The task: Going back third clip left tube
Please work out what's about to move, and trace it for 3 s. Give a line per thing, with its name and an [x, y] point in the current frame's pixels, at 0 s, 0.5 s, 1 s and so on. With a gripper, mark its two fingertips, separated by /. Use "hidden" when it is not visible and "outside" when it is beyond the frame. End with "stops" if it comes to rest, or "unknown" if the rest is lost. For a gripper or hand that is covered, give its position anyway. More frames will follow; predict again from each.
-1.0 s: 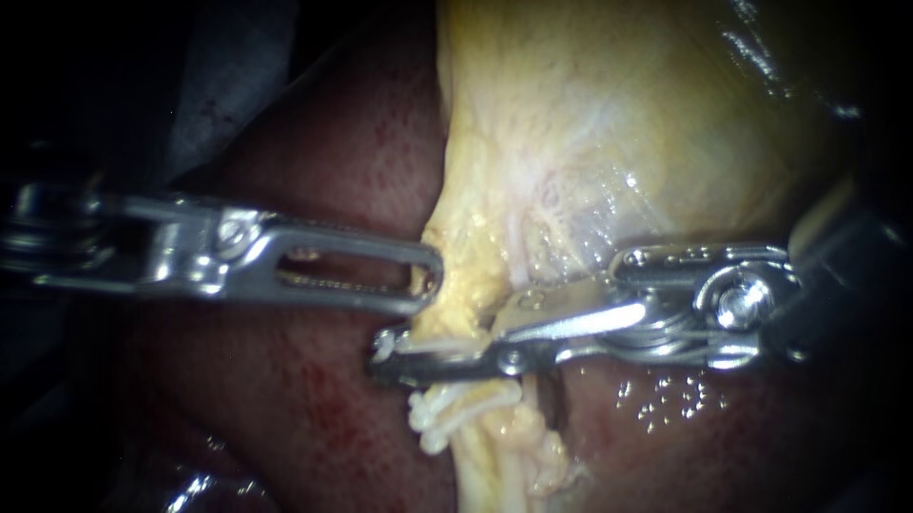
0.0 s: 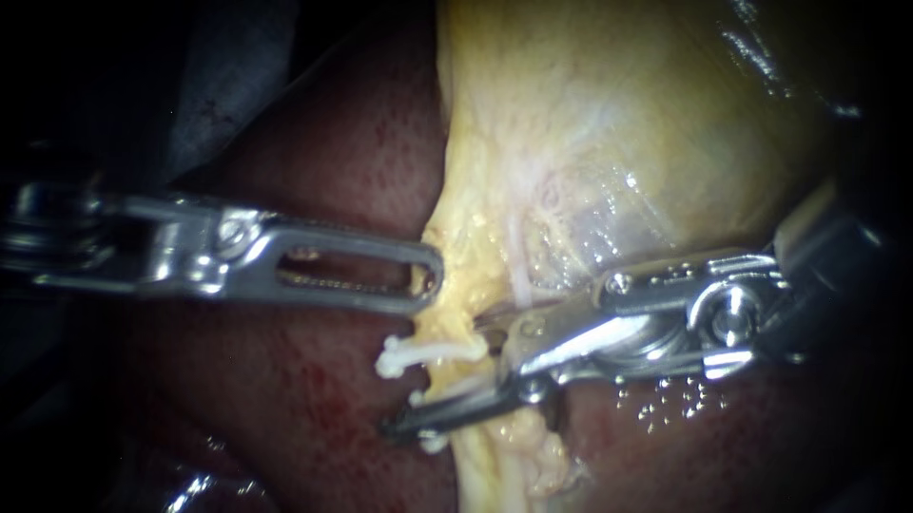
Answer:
white surgical clip: [431, 352] [431, 349] [431, 350] [431, 353] [435, 358] [468, 369] [481, 372]
white surgical clip: [459, 389] [459, 387] [460, 387] [462, 390] [465, 394] [487, 405] [496, 408]
white surgical clip: [469, 413] [469, 411] [470, 412] [472, 415] [475, 418] [495, 428] [503, 432]
yellowish cystic duct tube: [465, 388] [465, 387] [465, 387] [466, 388] [470, 391] [491, 395] [501, 397]
left gripper: [442, 279]/[435, 269] [442, 279]/[435, 269] [442, 279]/[435, 269] [442, 279]/[435, 269] [447, 284]/[439, 274] [488, 296]/[480, 286] [504, 299]/[495, 289]
right gripper: [384, 430]/[417, 339] [401, 421]/[434, 328] [478, 388]/[497, 294] [594, 339]/[590, 245] [666, 312]/[652, 213] [682, 315]/[666, 216] [686, 319]/[670, 221]

